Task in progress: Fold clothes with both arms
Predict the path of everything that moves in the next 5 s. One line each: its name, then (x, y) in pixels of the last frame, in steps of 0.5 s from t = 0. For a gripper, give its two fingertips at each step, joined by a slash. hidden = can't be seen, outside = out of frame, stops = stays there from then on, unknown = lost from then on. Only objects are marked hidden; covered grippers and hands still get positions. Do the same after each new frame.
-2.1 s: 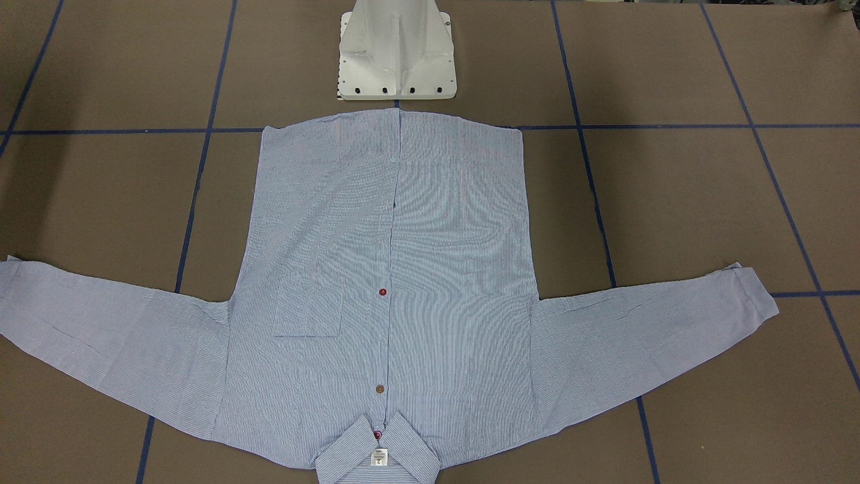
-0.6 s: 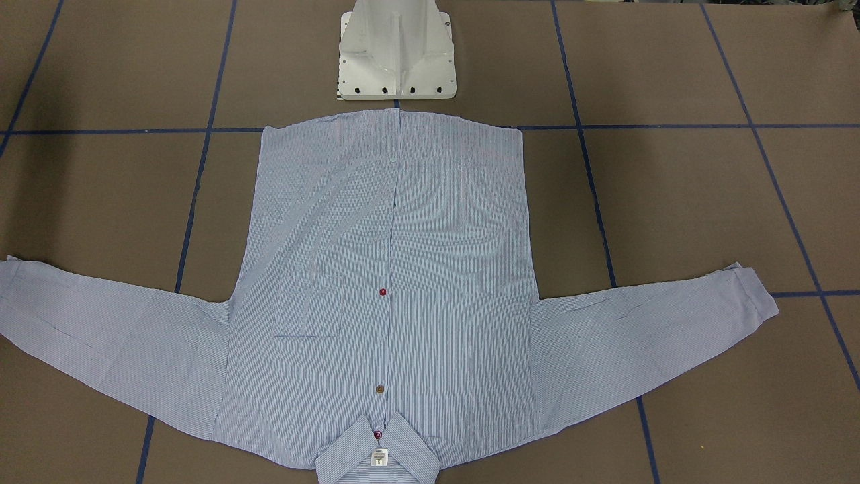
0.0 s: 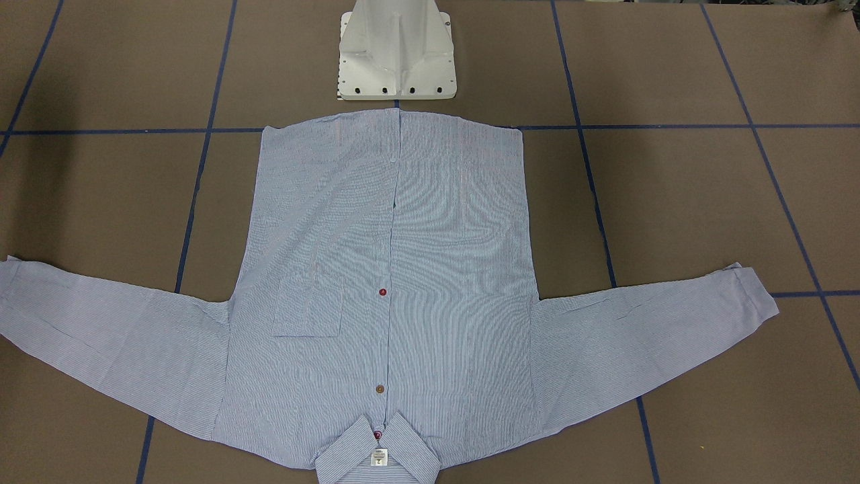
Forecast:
light blue striped shirt: (382, 307) (382, 307) (382, 307) (382, 307) (382, 307) (382, 307) (382, 307) (382, 307) (387, 307) (393, 307) (403, 306)
robot's right gripper: outside outside outside outside (16, 261)/outside (17, 263)/outside (14, 266)/outside (6, 269)/(4, 269) (15, 268)/(14, 268) (70, 286)/(70, 286) (255, 306)/(255, 306)

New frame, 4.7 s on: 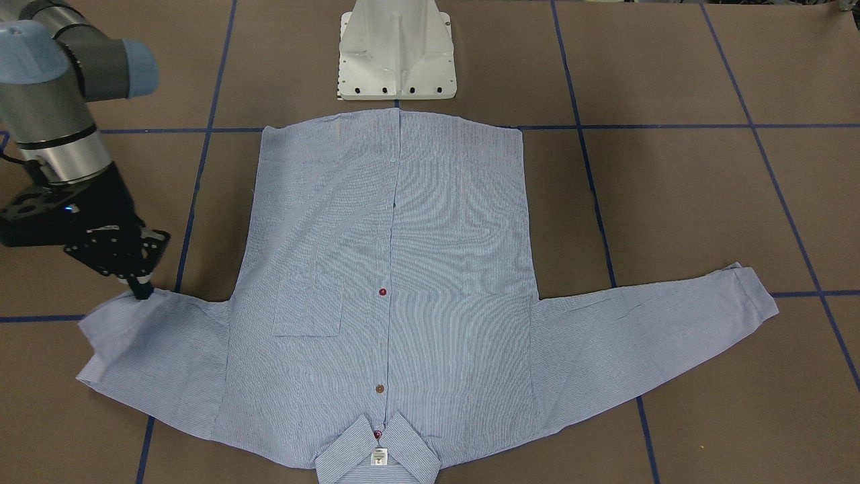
light blue striped shirt: (396, 307) (409, 305) (421, 304) stops
robot's left gripper: outside outside outside outside outside outside outside outside outside outside outside/(825, 241)
robot's right gripper: (143, 297)/(143, 297) (326, 313)/(325, 313) (425, 320)/(424, 320) (466, 308)/(465, 308) (486, 305)/(485, 305) (508, 300)/(477, 299) (494, 312)/(433, 312) (330, 322)/(257, 335) (122, 274)/(43, 297) (51, 229)/outside (45, 225)/outside

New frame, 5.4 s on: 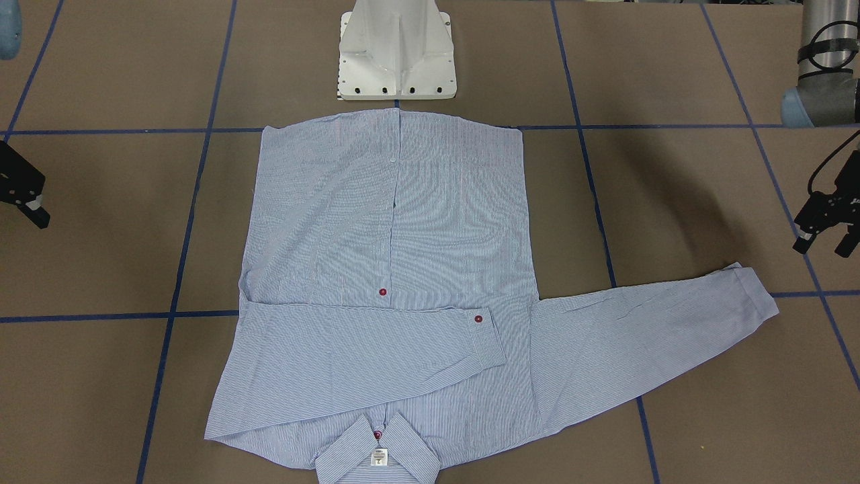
light blue striped shirt: (425, 302) (425, 302) (425, 302) (425, 302) (425, 302) (425, 302) (419, 302) (410, 302) (399, 300) (393, 299) (389, 297)
robot's left gripper: (838, 256)/(798, 252) (804, 275)/(768, 272) (761, 278)/(728, 275) (759, 278)/(728, 276) (752, 279)/(732, 278) (734, 274)/(734, 274) (696, 278)/(695, 278) (595, 300)/(594, 300) (488, 292)/(487, 292) (421, 290)/(420, 289) (374, 273)/(374, 273)

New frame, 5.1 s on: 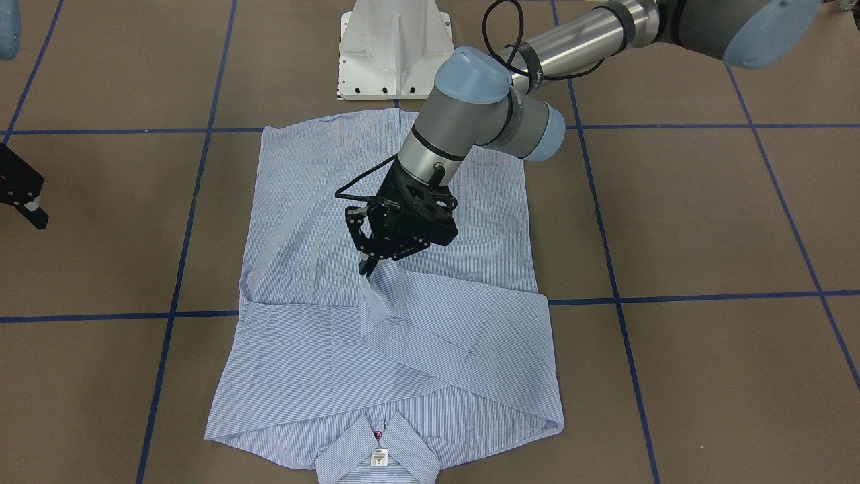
robot's left gripper: (364, 272)/(363, 272) (348, 270)/(327, 265) (373, 250)/(319, 234) (450, 207)/(398, 182) (552, 171)/(503, 150) (582, 146)/(537, 134) (542, 124)/(503, 120) (534, 135)/(500, 134) (518, 141)/(496, 141) stops
robot's right gripper: (43, 225)/outside (42, 226)/outside (51, 223)/outside (163, 187)/(99, 196) (265, 132)/(213, 136) (300, 125)/(252, 127) stops

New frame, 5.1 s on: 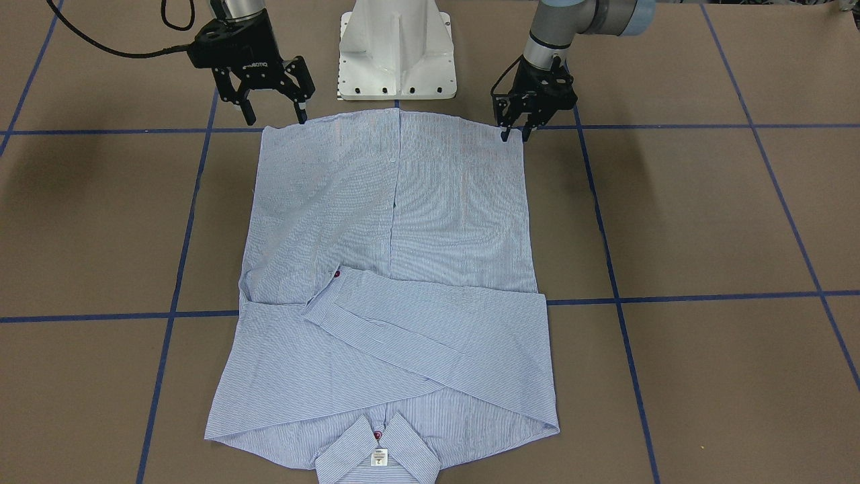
light blue striped shirt: (387, 297) (387, 297) (387, 297) (387, 297) (387, 297) (387, 297) (387, 296) (387, 295) (391, 255) (398, 220) (402, 248)
robot's left gripper: (523, 140)/(503, 140) (514, 139)/(508, 139) (508, 137)/(507, 137) (504, 133)/(504, 133) (504, 132)/(503, 132) (504, 131)/(504, 131) (504, 132)/(504, 131) (502, 128)/(502, 128) (494, 78)/(493, 77) (523, 17)/(522, 16) (545, 124)/(544, 124)
robot's right gripper: (302, 124)/(255, 125) (301, 124)/(254, 125) (282, 123)/(238, 125) (269, 127)/(229, 126) (269, 127)/(241, 126) (275, 133)/(255, 132) (278, 135)/(260, 134) (272, 133)/(272, 133) (271, 87)/(270, 87) (249, 28)/(249, 28) (263, 102)/(262, 102)

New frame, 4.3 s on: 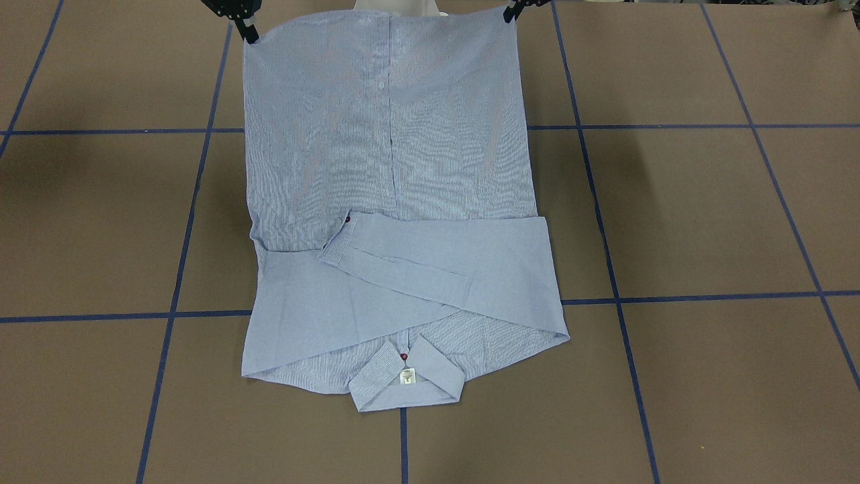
light blue striped shirt: (396, 208) (401, 236) (405, 264) (407, 280) (407, 283) stops
robot's left gripper: (509, 23)/(508, 22) (533, 73)/(532, 73) (566, 185)/(565, 185) (544, 242)/(543, 242) (537, 278)/(536, 278) (549, 309)/(548, 309) (561, 321)/(560, 321) (566, 325)/(565, 325) (585, 327)/(553, 319) (590, 264)/(542, 250) (554, 221)/(512, 210)
robot's right gripper: (253, 42)/(252, 42) (260, 58)/(259, 58) (259, 185)/(258, 185) (261, 254)/(259, 254) (279, 293)/(278, 293) (271, 324)/(270, 323) (257, 329)/(256, 329) (243, 332)/(242, 332) (260, 331)/(231, 330) (274, 323)/(221, 322) (276, 321)/(223, 321)

